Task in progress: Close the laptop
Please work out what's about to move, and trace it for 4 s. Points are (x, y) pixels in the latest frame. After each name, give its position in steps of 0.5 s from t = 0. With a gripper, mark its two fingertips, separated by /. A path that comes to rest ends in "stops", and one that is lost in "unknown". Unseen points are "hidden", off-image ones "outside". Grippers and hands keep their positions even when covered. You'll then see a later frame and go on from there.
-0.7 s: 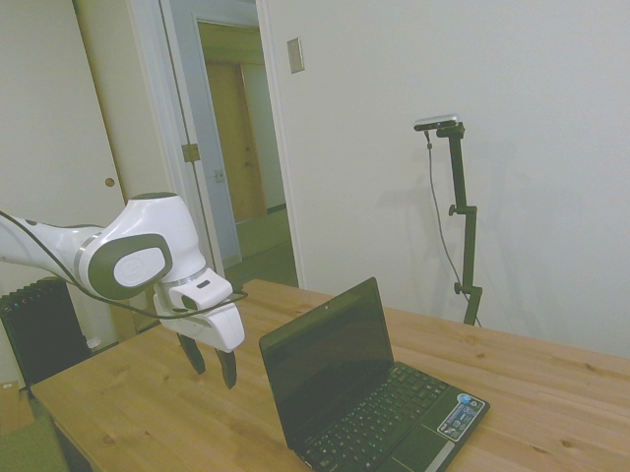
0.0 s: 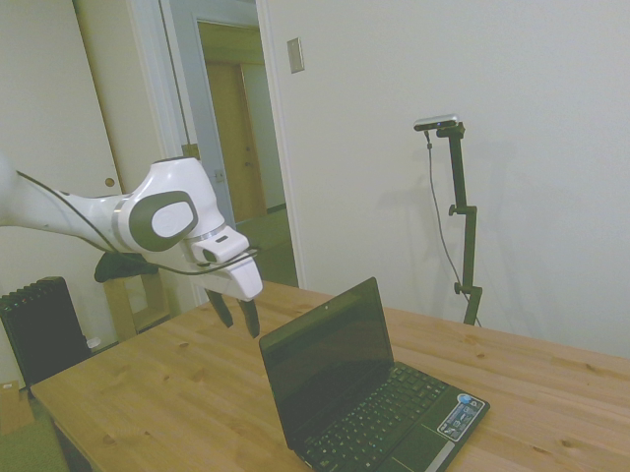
black laptop: (364, 387) (364, 387) (364, 387) (364, 387) (364, 387) (368, 389) (381, 405) (391, 424) (392, 430)
gripper: (252, 336)/(229, 327) (283, 312)/(262, 301) (289, 315)/(268, 303) (291, 317)/(279, 309) (288, 317)/(285, 315) (310, 328)/(310, 328) (347, 366)/(347, 366) (399, 454)/(399, 454) (379, 392)/(379, 392)

